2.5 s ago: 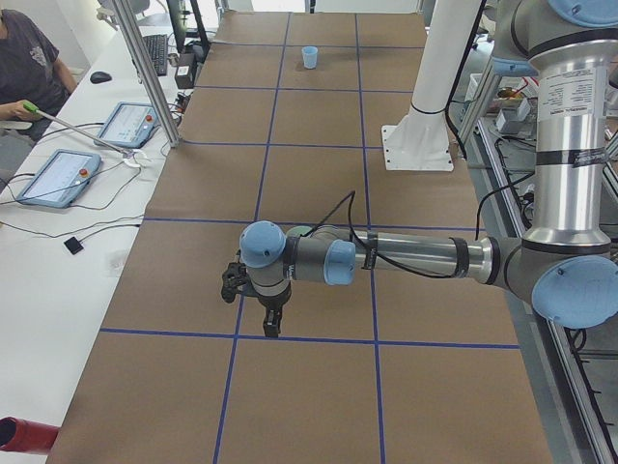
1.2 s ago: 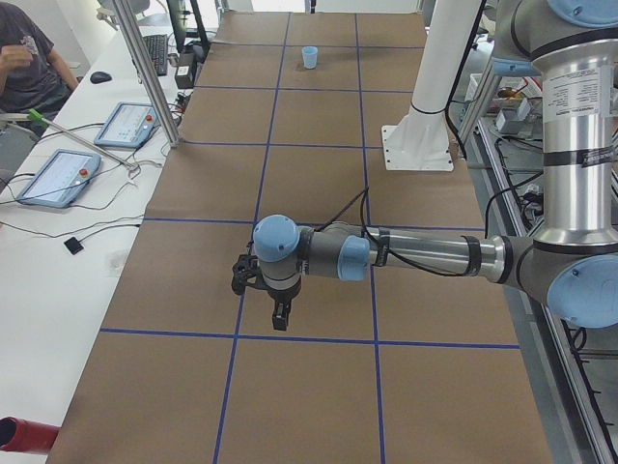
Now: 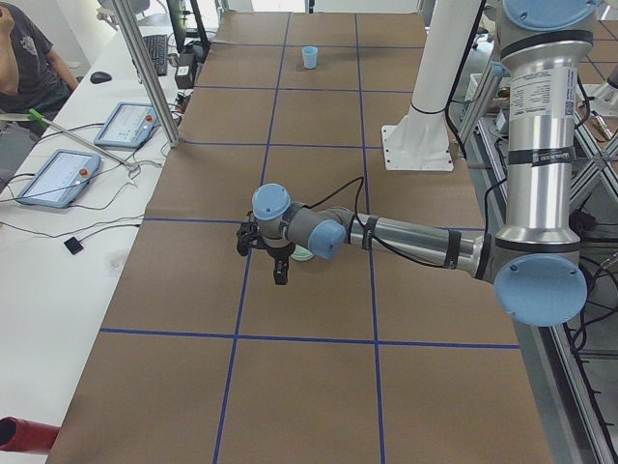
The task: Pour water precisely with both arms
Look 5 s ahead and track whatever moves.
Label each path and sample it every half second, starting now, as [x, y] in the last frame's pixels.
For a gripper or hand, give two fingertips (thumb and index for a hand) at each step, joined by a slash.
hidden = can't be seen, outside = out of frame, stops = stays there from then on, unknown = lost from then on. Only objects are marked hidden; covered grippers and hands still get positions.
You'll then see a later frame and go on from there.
pale green bowl: [301, 244] [301, 244] [301, 244] [301, 238] [298, 212] [297, 159] [296, 143] stops
hand on the left: [8, 19]/[5, 9] [8, 19]/[4, 8] [8, 19]/[4, 8] [8, 18]/[4, 8] [8, 18]/[4, 8] [8, 17]/[5, 6] [25, 37]/[24, 31] [47, 64]/[49, 64] [70, 91]/[75, 97] [68, 97]/[72, 103] [66, 103]/[69, 108]
robot's left gripper: [284, 279]/[288, 252] [297, 269]/[301, 245] [296, 267]/[301, 244] [301, 259]/[302, 256] [295, 224]/[295, 224] [299, 165]/[298, 165] [303, 144]/[303, 144] [301, 145]/[300, 145] [300, 145]/[300, 145] [300, 147]/[299, 145] [299, 139]/[293, 123]

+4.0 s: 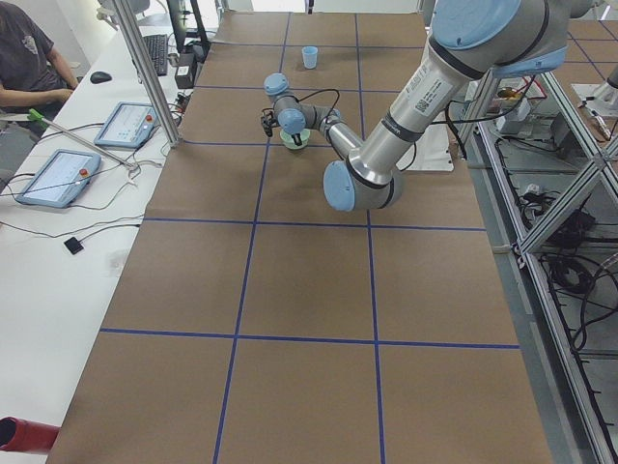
hand on the left: [71, 92]/[75, 98] [68, 97]/[72, 103] [66, 103]/[69, 108] stops
robot's left gripper: [300, 145]/[300, 145] [300, 147]/[299, 145] [299, 139]/[293, 122] [309, 150]/[302, 131] [309, 160]/[302, 139] stops
robot's right gripper: [312, 10]/[310, 2] [312, 10]/[310, 2] [311, 13]/[309, 6] [321, 30]/[314, 24] [327, 35]/[319, 30] [327, 42]/[319, 36] [326, 46]/[318, 39] [325, 50]/[316, 43] [322, 53]/[314, 46] [318, 57]/[309, 49] [316, 58]/[308, 50]

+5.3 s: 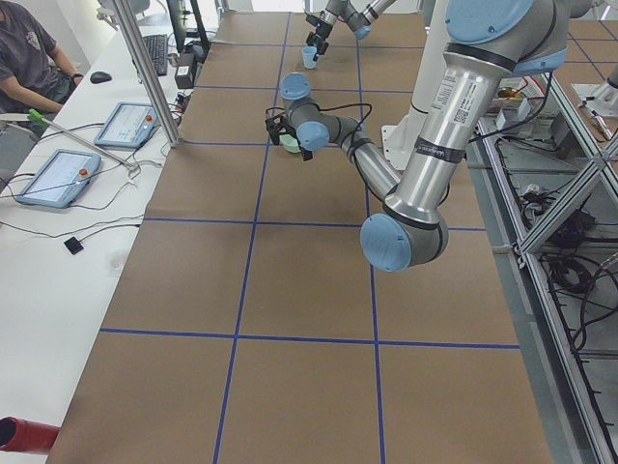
light blue cup: [310, 57] [309, 58] [302, 58] [295, 59] [295, 79] [296, 92] [297, 105] [297, 113] [297, 115] stops
robot's left gripper: [306, 160]/[298, 140] [306, 160]/[298, 139] [305, 160]/[297, 140] [302, 161]/[294, 141] [294, 165]/[286, 144] [286, 172]/[278, 151] [284, 174]/[277, 154] [284, 175]/[277, 155] [284, 177]/[276, 156] stops
robot's right gripper: [315, 58]/[307, 51] [314, 58]/[307, 52] [308, 58]/[302, 53] [299, 60]/[294, 54] [299, 82]/[293, 73] [306, 104]/[299, 93] [305, 114]/[296, 102] stops

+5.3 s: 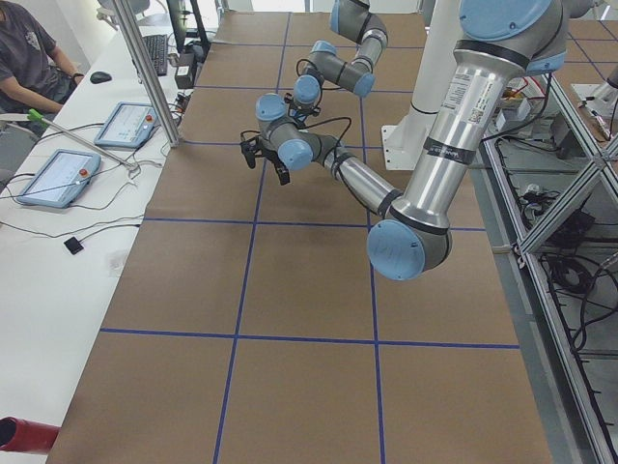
light blue cup: [296, 120] [296, 121] [296, 121] [296, 118] [296, 106] [294, 79] [296, 68] [299, 61] [302, 55] [303, 53] [305, 51]
robot's left gripper: [283, 184]/[275, 163] [284, 185]/[275, 164] [284, 186]/[276, 166] [284, 186]/[275, 166] [284, 184]/[275, 164] [284, 180]/[276, 159] [285, 174]/[277, 153] stops
robot's right gripper: [310, 111]/[295, 104] [312, 107]/[297, 101] [311, 104]/[296, 97] [311, 103]/[297, 96] [308, 104]/[295, 95] [303, 83]/[293, 73] [303, 63]/[296, 53] [301, 62]/[299, 52] [304, 57]/[304, 48] [305, 57]/[306, 50] [307, 51]/[308, 44]

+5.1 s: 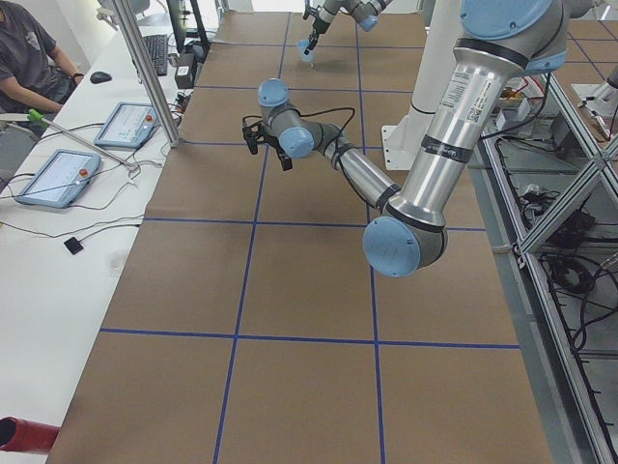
pale green bowl: hidden hidden hidden hidden hidden hidden [295, 140] [295, 140] [295, 140] [294, 147] [292, 164]
robot's left gripper: [286, 170]/[277, 149] [286, 168]/[278, 147] [287, 168]/[278, 147] [287, 169]/[278, 148] [286, 168]/[278, 147] [286, 167]/[278, 146] [295, 153]/[289, 134] [301, 149]/[296, 132] [302, 153]/[299, 140] [299, 152]/[299, 148] [291, 147]/[291, 147]
robot's right gripper: [307, 51]/[308, 44] [307, 53]/[308, 47] [309, 57]/[310, 51] [310, 58]/[311, 51] [310, 58]/[312, 49] [313, 53]/[314, 44] [311, 44]/[312, 36] [302, 26]/[301, 19] [299, 17]/[296, 9] stops

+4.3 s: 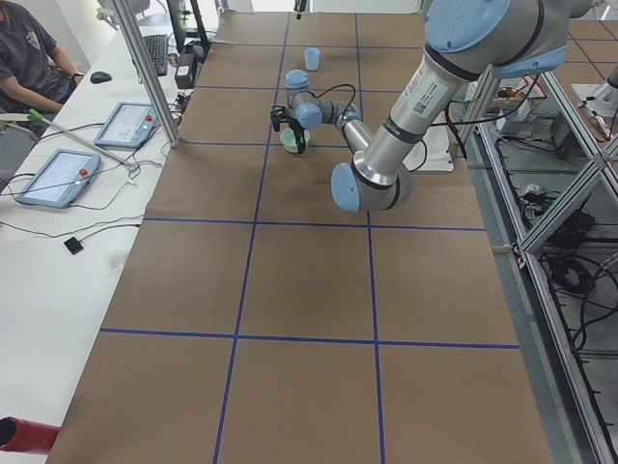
pale green bowl: [295, 140] [293, 156] [291, 173] [291, 196] [294, 225] [297, 255] [298, 267] [298, 272] stops
robot's left gripper: [301, 154]/[299, 145] [295, 146]/[295, 146] [290, 170]/[290, 170] [291, 229]/[291, 229] [298, 270]/[298, 269] [296, 276]/[296, 275] [296, 278]/[296, 276] [290, 283]/[294, 265] [269, 282]/[276, 255] [262, 304]/[269, 273] [262, 315]/[266, 281]

